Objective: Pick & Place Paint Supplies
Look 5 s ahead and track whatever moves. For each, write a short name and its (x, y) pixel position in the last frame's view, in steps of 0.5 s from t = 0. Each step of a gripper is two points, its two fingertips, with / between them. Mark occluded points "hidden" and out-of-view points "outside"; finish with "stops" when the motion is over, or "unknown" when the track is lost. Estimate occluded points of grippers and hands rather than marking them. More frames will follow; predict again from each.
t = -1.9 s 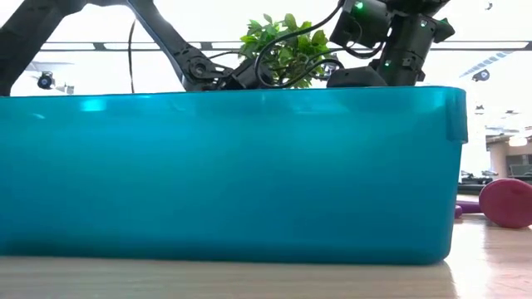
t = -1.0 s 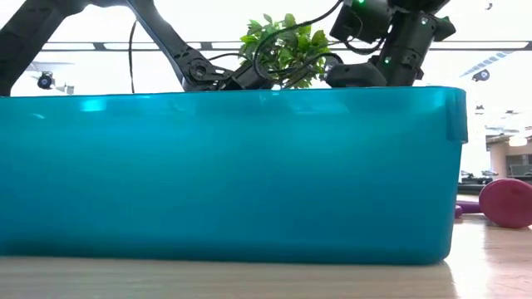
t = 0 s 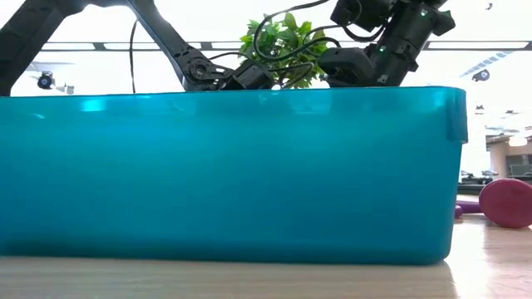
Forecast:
red-handled scissors: hidden hidden hidden (176, 64) (78, 23) (27, 23) hidden hidden hidden hidden hidden
robot's left gripper: (302, 161)/(302, 161) (292, 147)/(292, 146) (254, 110)/(253, 109) (191, 67)/(190, 64) (102, 19)/(98, 14) (48, 28)/(42, 22) (17, 44)/(11, 38) outside (6, 94)/(0, 90) (9, 103)/outside (16, 106)/outside
robot's right gripper: (329, 137)/(350, 151) (343, 100)/(363, 116) (351, 86)/(370, 102) (353, 83)/(371, 99) (356, 86)/(373, 102) (357, 92)/(374, 109) stops

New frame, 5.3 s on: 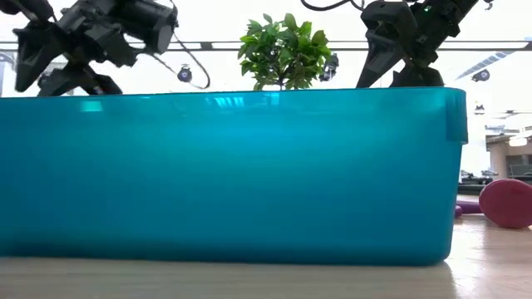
robot's left gripper: (42, 95)/(24, 81) (153, 84)/(155, 77) (149, 144)/(154, 146) (147, 159)/(151, 163) (141, 176)/(146, 180) (136, 185)/(140, 189) (137, 188)/(141, 191) (137, 189)/(141, 191) (139, 189)/(140, 189) (145, 188)/(145, 188) (149, 189)/(149, 189)
robot's right gripper: (358, 92)/(375, 109) (357, 92)/(375, 109) (356, 90)/(375, 108) (355, 87)/(375, 107) (355, 88)/(375, 107) (355, 88)/(375, 107) (355, 87)/(375, 107) (356, 87)/(376, 108) (358, 84)/(377, 106) stops

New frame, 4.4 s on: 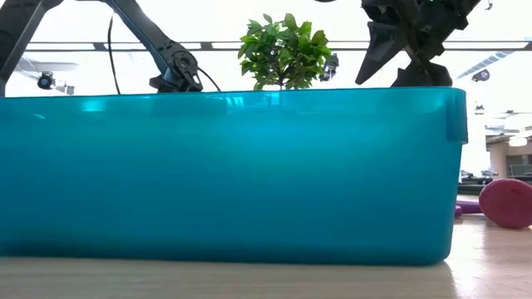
green-handled scissors: hidden hidden hidden hidden hidden hidden hidden (153, 82) (86, 60) (26, 53) (5, 71)
robot's left gripper: (145, 188)/(145, 188) (149, 189)/(149, 189) (143, 193)/(147, 195) (145, 195)/(146, 195) (154, 187)/(154, 187) (161, 170)/(161, 170) (157, 122)/(157, 122) (97, 60)/(98, 60) outside outside outside

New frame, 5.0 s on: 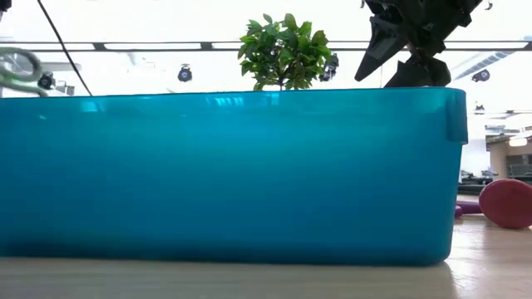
robot's right gripper: (358, 80)/(375, 100) (358, 80)/(375, 100) (358, 80)/(375, 100) (358, 80)/(375, 100) (357, 77)/(374, 97) (428, 74)/(415, 105) (434, 85)/(406, 108) (432, 144)/(412, 155) (426, 187)/(406, 192) (414, 194)/(396, 198) (413, 191)/(401, 195)

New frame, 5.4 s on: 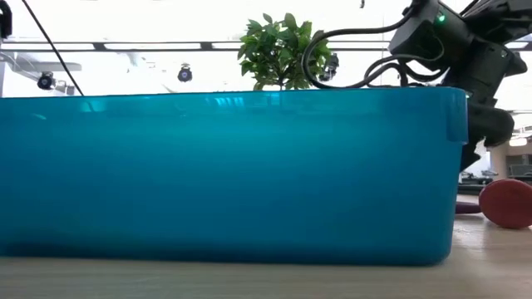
purple-handled scissors: (441, 208) (420, 203) (398, 150) (336, 58) (291, 17) (268, 2) (295, 0) hidden hidden hidden hidden
robot's right gripper: (409, 205)/(401, 205) (407, 207)/(407, 207) (395, 166)/(395, 166) (353, 65)/(353, 65) (306, 30)/(306, 30) (292, 24)/(292, 24) (305, 2)/(305, 2) outside outside outside outside

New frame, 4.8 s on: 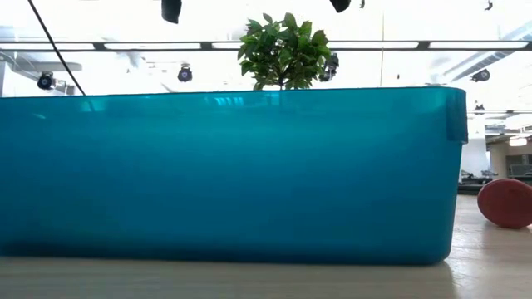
robot's left gripper: outside outside outside (14, 69)/(15, 69) outside outside outside outside/(3, 23) (113, 45)/(127, 25) (145, 100)/(156, 87) (116, 144)/(129, 135)

